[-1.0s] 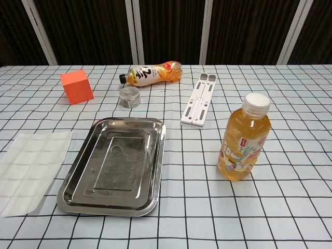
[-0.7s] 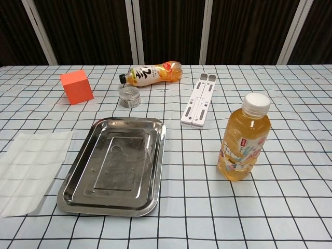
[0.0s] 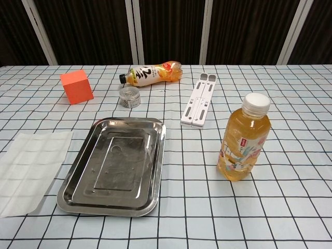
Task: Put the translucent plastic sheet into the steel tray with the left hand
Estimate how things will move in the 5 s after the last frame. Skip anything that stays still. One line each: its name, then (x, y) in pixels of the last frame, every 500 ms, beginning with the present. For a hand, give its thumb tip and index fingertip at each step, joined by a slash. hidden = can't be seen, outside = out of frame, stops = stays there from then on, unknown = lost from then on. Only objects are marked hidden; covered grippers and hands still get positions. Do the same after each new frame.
translucent white sheet: (27, 171) (27, 171) (28, 169) (29, 167) (33, 165) (36, 157) (42, 126) (74, 115) (123, 157) (116, 156) (126, 164)
left robot hand: outside (0, 200)/(0, 184) (0, 197)/(0, 188) (0, 195)/(0, 189) (0, 192)/(0, 189) (0, 181)/(0, 178) (6, 121)/(6, 117) (41, 82)/(40, 76) (84, 124)/(83, 120) (68, 157)/(72, 150) (56, 171)/(96, 114)

